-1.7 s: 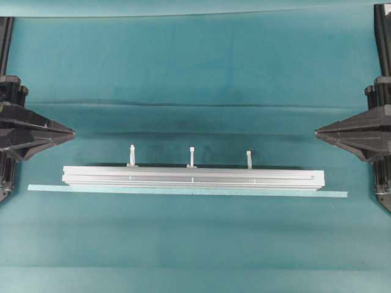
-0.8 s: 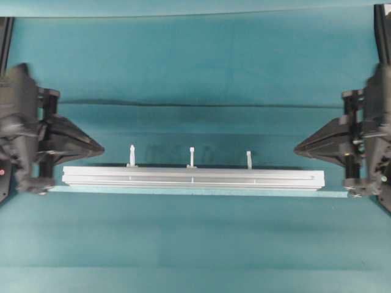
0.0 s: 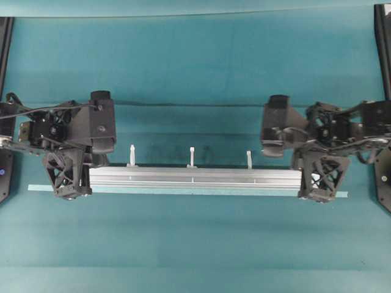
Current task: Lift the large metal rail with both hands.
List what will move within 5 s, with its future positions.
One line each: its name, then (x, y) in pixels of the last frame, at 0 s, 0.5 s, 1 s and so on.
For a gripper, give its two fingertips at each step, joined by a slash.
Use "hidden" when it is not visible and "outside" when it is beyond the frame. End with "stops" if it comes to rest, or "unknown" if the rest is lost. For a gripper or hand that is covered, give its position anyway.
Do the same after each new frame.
large silver metal rail: (193, 178) (193, 178) (193, 178) (193, 178) (193, 178) (193, 178) (193, 178) (193, 176) (192, 173) (187, 163) (183, 154)
left gripper: (109, 122)/(110, 164) (110, 133)/(110, 174) (113, 143)/(113, 183) (122, 151)/(122, 187) (120, 157)/(120, 190) (120, 158)/(120, 189) (119, 166)/(119, 187) (118, 167)/(117, 185) (116, 164)/(115, 183) (102, 152)/(102, 173) (90, 142)/(90, 165)
right gripper: (288, 126)/(290, 166) (280, 137)/(280, 178) (272, 147)/(272, 187) (269, 152)/(269, 189) (270, 161)/(271, 195) (267, 164)/(267, 196) (267, 170)/(267, 191) (267, 169)/(268, 188) (268, 167)/(268, 186) (273, 155)/(273, 176) (278, 145)/(278, 167)

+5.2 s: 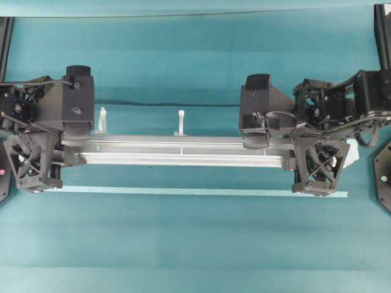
large silver metal rail: (183, 150) (187, 141) (192, 133) (193, 129) (193, 128) (193, 135) (192, 148) (191, 160) (192, 167) (193, 174) (193, 177)
left gripper: (86, 138)/(86, 161) (84, 128)/(84, 153) (82, 118)/(82, 145) (81, 114)/(81, 142) (81, 113)/(81, 140) (89, 121)/(88, 145) (100, 136)/(99, 157) (110, 149)/(109, 167) (116, 157)/(115, 175) (121, 164)/(119, 181) (122, 167)/(121, 184)
right gripper: (281, 140)/(282, 164) (293, 132)/(293, 157) (304, 124)/(304, 149) (309, 120)/(309, 146) (309, 120)/(309, 146) (297, 129)/(298, 153) (285, 141)/(285, 163) (274, 153)/(275, 172) (270, 162)/(271, 181) (268, 169)/(268, 187) (267, 173)/(267, 190)

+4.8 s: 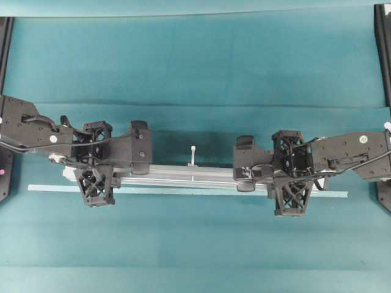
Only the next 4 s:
left gripper: (122, 167)/(121, 183) (122, 168)/(121, 185) (122, 168)/(121, 186) (122, 168)/(121, 186) (122, 168)/(121, 186) (122, 165)/(122, 187) (123, 156)/(123, 194) (117, 148)/(117, 187) (110, 142)/(110, 178)
right gripper: (267, 173)/(268, 190) (266, 173)/(266, 190) (266, 172)/(266, 190) (265, 172)/(265, 189) (265, 172)/(265, 189) (265, 170)/(265, 189) (264, 159)/(263, 192) (267, 142)/(266, 180) (272, 125)/(270, 165)

